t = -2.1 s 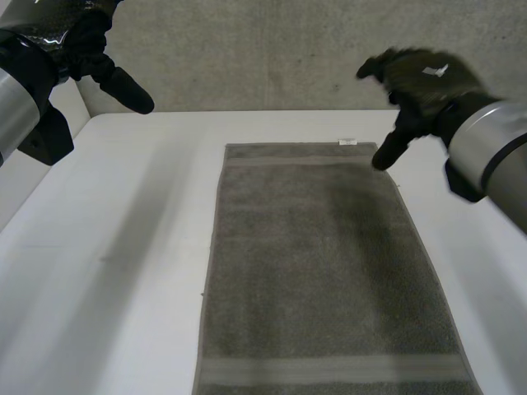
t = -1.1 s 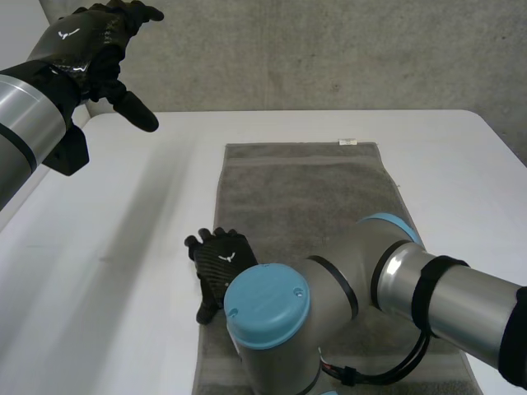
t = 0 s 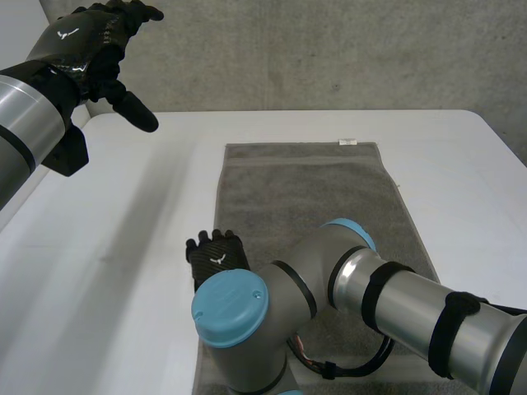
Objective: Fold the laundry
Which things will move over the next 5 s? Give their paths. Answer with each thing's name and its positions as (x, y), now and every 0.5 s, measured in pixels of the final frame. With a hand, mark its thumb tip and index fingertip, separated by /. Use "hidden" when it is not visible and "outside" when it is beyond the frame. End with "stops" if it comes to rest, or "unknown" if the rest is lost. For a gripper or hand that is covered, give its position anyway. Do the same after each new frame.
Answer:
gray towel: (317, 254) (317, 254) (317, 254) (317, 254) (317, 254) (317, 254) (317, 254) (316, 255) (314, 255) (307, 256) (278, 257)
left robot hand: (154, 127)/(161, 16) (153, 126)/(161, 14) (154, 126)/(161, 13) (172, 149)/(184, 43) (187, 166)/(202, 66) (186, 165)/(202, 65) (186, 164)/(201, 63) (186, 163)/(201, 62) (186, 162)/(201, 60) (184, 160)/(200, 58) (179, 156)/(194, 54)
right robot hand: (202, 316)/(190, 243) (207, 312)/(198, 240) (257, 267)/(245, 192) (353, 271)/(321, 204) (448, 254)/(420, 192) (440, 254)/(417, 194) (436, 259)/(414, 200) (413, 260)/(392, 211) (391, 261)/(370, 222) (366, 246)/(347, 218) (333, 169)/(320, 151)

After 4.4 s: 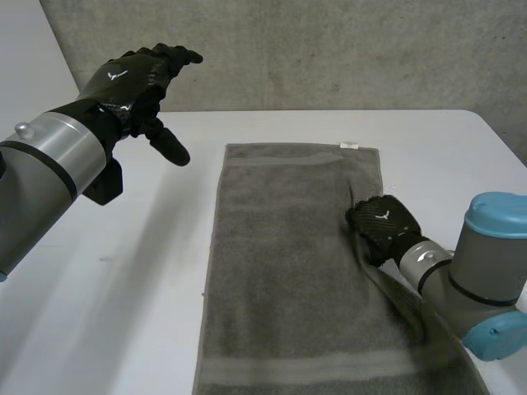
gray towel: (313, 256) (284, 257) (264, 258) (259, 258) (270, 222) (238, 247) (231, 256) (228, 256) stops
left robot hand: (185, 161)/(201, 59) (180, 157)/(195, 55) (212, 235)/(217, 154) (255, 267)/(244, 213) (254, 213)/(255, 155) (199, 213)/(210, 179) (198, 202)/(217, 142) (220, 243)/(232, 179) (204, 227)/(214, 179) (208, 215)/(216, 171) (206, 211)/(213, 196)
right robot hand: (372, 262)/(352, 231) (339, 184)/(326, 165) (296, 176)/(285, 160) (284, 186)/(274, 167) (332, 123)/(316, 93) (285, 186)/(269, 164) (295, 211)/(279, 138) (338, 295)/(323, 225) (342, 303)/(327, 235) (340, 294)/(327, 235) (351, 267)/(340, 236)

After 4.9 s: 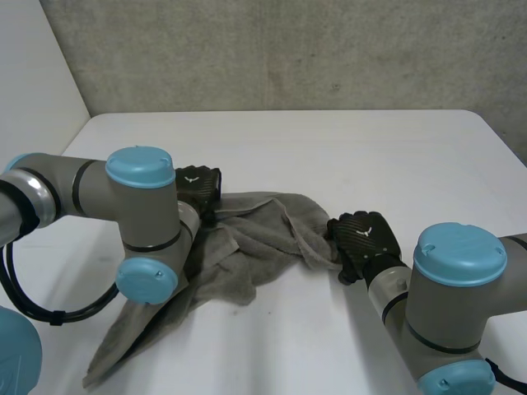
gray towel: (224, 258) (226, 241) (268, 248) (267, 128) (263, 127) (266, 197) (268, 203) (272, 206) (278, 213) (288, 233) (286, 222)
left robot hand: (210, 221)/(217, 204) (191, 175)/(197, 164) (163, 191)/(173, 181) outside (154, 220)/(169, 207) (154, 257)/(170, 241) (164, 259)/(177, 241) (145, 274)/(161, 254) (126, 287)/(147, 263) (113, 282)/(148, 246) (130, 232)/(160, 183)
right robot hand: (343, 280)/(332, 247) (382, 214)/(373, 193) (409, 194)/(395, 178) outside (399, 224)/(383, 200) (409, 248)/(392, 223) (424, 253)/(410, 231) (437, 253)/(423, 232) (459, 253)/(442, 232) (492, 241)/(470, 217) (447, 196)/(429, 149)

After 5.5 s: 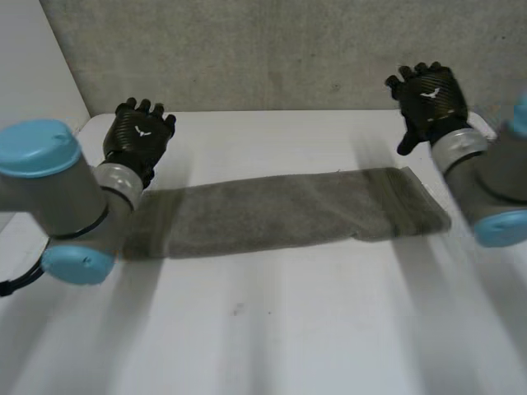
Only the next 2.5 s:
gray towel: (284, 211) (284, 211) (287, 212) (292, 213) (326, 217) (303, 223)
left robot hand: (147, 183)/(171, 119) (159, 230)/(178, 153) stops
right robot hand: (401, 151)/(389, 81) (431, 241)/(419, 211) (448, 233)/(437, 212) (462, 227)/(452, 210) (473, 182)/(463, 164) (320, 235)/(289, 208)

